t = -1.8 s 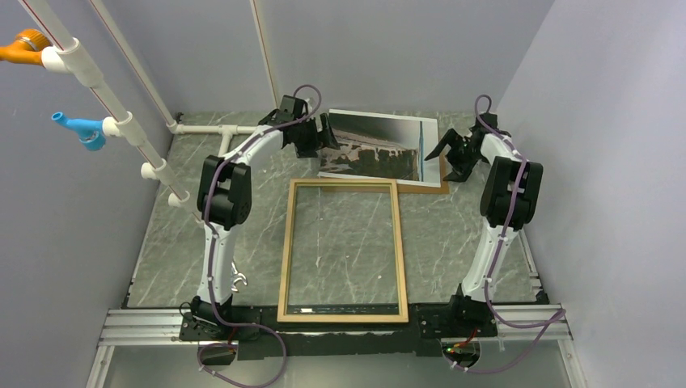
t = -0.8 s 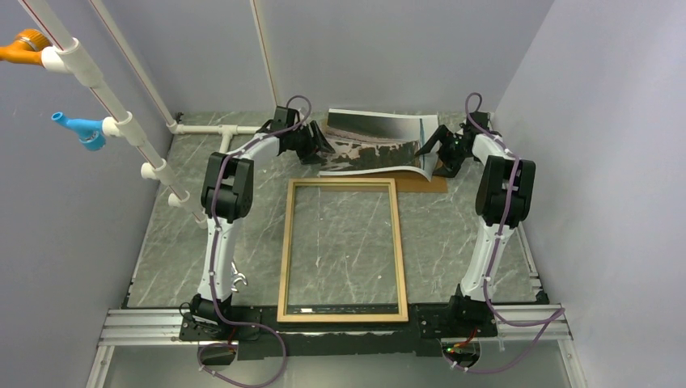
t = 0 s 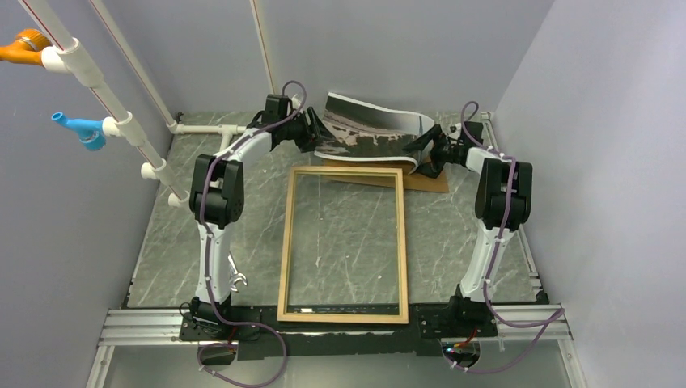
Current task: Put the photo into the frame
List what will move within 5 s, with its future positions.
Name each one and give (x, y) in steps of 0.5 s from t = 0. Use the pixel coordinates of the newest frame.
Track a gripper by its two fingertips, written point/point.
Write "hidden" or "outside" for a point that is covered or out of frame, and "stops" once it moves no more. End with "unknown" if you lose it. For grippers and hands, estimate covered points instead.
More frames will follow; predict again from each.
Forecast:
printed photo with white back: (372, 136) (359, 140) (344, 146) (341, 145) (341, 145) (341, 145) (344, 150) (347, 161) (347, 177) stops
robot's left gripper: (326, 147)/(336, 139) (324, 150)/(335, 142) (319, 168)/(320, 168) (301, 200)/(311, 195) (275, 186)/(288, 176) (283, 172)/(291, 165) (290, 161)/(290, 161) (308, 155)/(308, 155) (302, 168)/(302, 168) stops
robot's right gripper: (403, 148)/(411, 168) (399, 149)/(403, 162) (396, 161)/(401, 174) (394, 176)/(407, 187) (391, 184)/(407, 196) (392, 184)/(407, 196) (389, 173)/(410, 184) (381, 150)/(408, 146) (338, 197)/(359, 169) (317, 209)/(339, 184) (321, 197)/(334, 185)

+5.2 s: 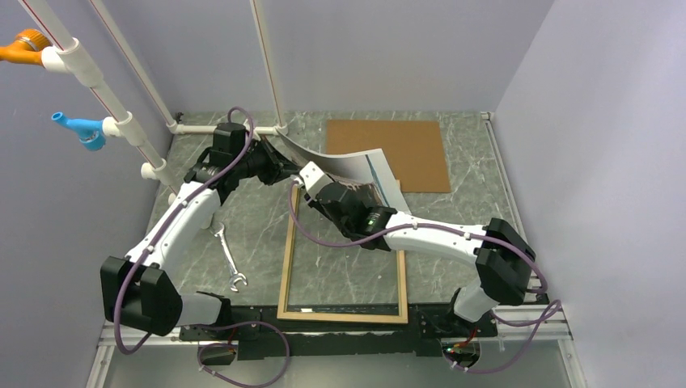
printed photo with white back: (348, 182) (351, 186) hidden (298, 166) (323, 196) (350, 241) (350, 245) (347, 245) stops
robot's left gripper: (301, 169)/(301, 169) (292, 175)/(307, 158) (279, 157)/(299, 143) (247, 145)/(272, 138) (238, 153)/(265, 144) (245, 156)/(271, 147) (250, 159)/(276, 149) (251, 161)/(277, 151) (252, 162)/(278, 152) stops
robot's right gripper: (323, 195)/(330, 188) (324, 189)/(325, 189) (322, 181)/(323, 181) (320, 166)/(320, 166) (366, 162)/(366, 162) (393, 205)/(393, 205) (393, 208)/(394, 208) (388, 207)/(388, 207) (381, 206)/(382, 206) (377, 206)/(387, 211) (381, 204)/(399, 209)

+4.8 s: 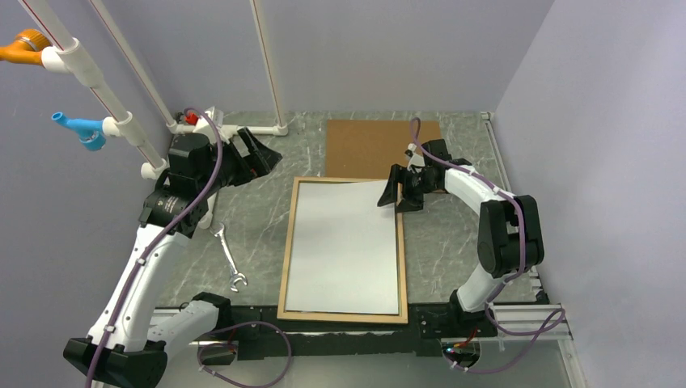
printed photo with white back: (344, 245) (344, 246) (344, 246) (344, 247) (344, 247) (344, 247) (345, 244) (346, 238) (346, 235) (344, 231) (341, 228)
wooden picture frame: (344, 247) (344, 247) (344, 247) (344, 247) (344, 247) (344, 247) (345, 244) (346, 238) (346, 235) (344, 231) (341, 228)
brown backing board: (386, 155) (386, 155) (386, 155) (386, 155) (386, 155) (386, 155) (387, 154) (390, 149) (391, 139) (390, 130) (388, 121)
robot's left gripper: (254, 164)/(280, 155) (265, 183)/(291, 173) (273, 228)/(299, 219) (288, 187)/(316, 187) (309, 161)/(335, 161) (316, 162)/(339, 157) (330, 164)/(349, 154) (333, 155)/(350, 145) (331, 148)/(351, 145) (328, 147)/(348, 146) (325, 135)/(345, 140)
robot's right gripper: (379, 204)/(395, 210) (386, 205)/(410, 211) (390, 214)/(415, 221) (404, 201)/(428, 211) (437, 174)/(458, 191) (439, 164)/(459, 181) (433, 158)/(450, 175) (432, 153)/(449, 168) (435, 142)/(452, 156) (435, 137)/(453, 148) (436, 123)/(451, 133)

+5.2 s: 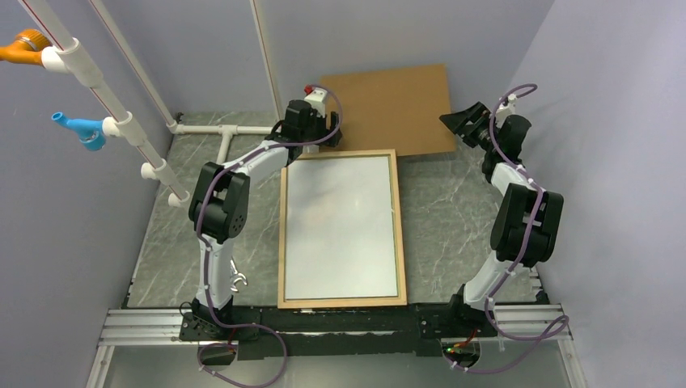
printed photo with white back: (340, 226) (338, 230) (337, 233) (336, 232) (334, 232) (331, 232) (332, 238) (334, 246) (336, 252) stops
wooden picture frame: (340, 226) (338, 230) (337, 233) (336, 232) (334, 231) (331, 231) (332, 238) (334, 245) (336, 251) stops
brown backing board: (386, 114) (376, 132) (370, 145) stops
robot's left gripper: (323, 130)/(344, 135) (353, 133)/(372, 142) (344, 130)/(367, 138) (301, 151)/(325, 149) (283, 207)/(309, 204) (275, 222)/(302, 220) (266, 233)/(292, 230) (276, 242)/(284, 241) (276, 251)/(290, 250) (272, 223)/(300, 222) (290, 171)/(316, 170)
robot's right gripper: (439, 116)/(451, 126) (420, 123)/(424, 130) (420, 136)/(430, 148) (414, 159)/(432, 174) (374, 201)/(395, 207) (378, 211)/(380, 212) (383, 223)/(386, 224) (385, 230)/(389, 231) (388, 237)/(392, 238) (377, 222)/(402, 228) (413, 181)/(434, 195)

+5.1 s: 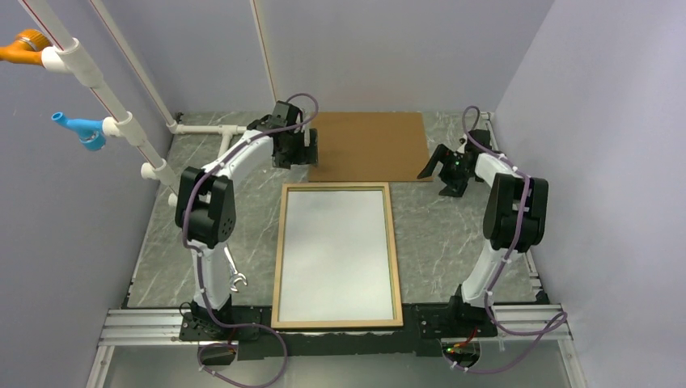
brown backing board: (369, 146) (369, 146) (370, 144) (372, 139) (358, 160) (348, 183) (343, 203) (343, 203) (343, 203) (344, 205) (348, 210)
robot's left gripper: (292, 168)/(318, 166) (306, 168)/(328, 162) (312, 163)/(331, 154) (313, 159)/(332, 150) (301, 158)/(322, 151) (277, 214)/(302, 210) (262, 221)/(291, 219) (280, 244)/(305, 240) (302, 256)/(324, 247) (305, 256)/(326, 247) (307, 250)/(329, 241)
robot's right gripper: (418, 177)/(438, 192) (421, 157)/(440, 172) (414, 151)/(430, 167) (418, 138)/(433, 155) (407, 149)/(427, 162) (387, 225)/(412, 234) (386, 202)/(411, 208) (378, 167)/(403, 174) (363, 150)/(384, 157) (366, 164)/(387, 170) (380, 176)/(402, 183)

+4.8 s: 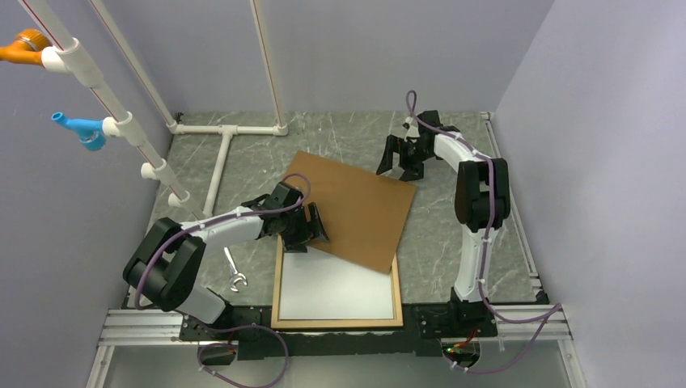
brown backing board: (347, 209) (353, 213) (362, 219) (363, 213) (363, 215) (363, 217) (362, 217) (361, 215) (360, 209) (362, 202) (361, 217)
robot's left gripper: (307, 250)/(329, 241) (307, 249)/(329, 240) (311, 220)/(334, 215) (311, 223)/(334, 217) (309, 218)/(332, 212) (308, 215)/(332, 211) (306, 216)/(329, 210) (310, 216)/(331, 210) (311, 217)/(333, 211) (309, 216)/(331, 210) (304, 206)/(327, 201)
robot's right gripper: (377, 174)/(398, 181) (389, 192)/(412, 199) (399, 229)/(425, 238) (403, 202)/(427, 214) (395, 229)/(419, 241) (411, 214)/(435, 228) (398, 188)/(415, 204) (392, 183)/(404, 196) (381, 183)/(390, 192) (392, 169)/(394, 170) (390, 179)/(395, 180)

